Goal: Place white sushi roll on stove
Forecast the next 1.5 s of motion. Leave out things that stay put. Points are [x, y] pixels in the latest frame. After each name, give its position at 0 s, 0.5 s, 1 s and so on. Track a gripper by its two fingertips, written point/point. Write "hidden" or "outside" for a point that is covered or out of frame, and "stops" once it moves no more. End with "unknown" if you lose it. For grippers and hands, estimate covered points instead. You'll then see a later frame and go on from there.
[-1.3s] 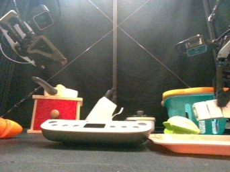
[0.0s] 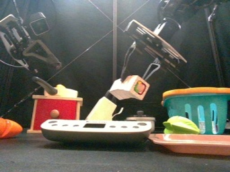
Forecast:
white sushi roll: [129, 88] [115, 95] [114, 103] [113, 109]
left gripper: [60, 66]/[36, 72] [58, 67]/[35, 73] [56, 66]/[32, 72] [52, 64]/[29, 71]
right gripper: [121, 82]/[141, 83] [106, 89]/[127, 91] [103, 96]/[126, 100] [102, 102]/[124, 106]

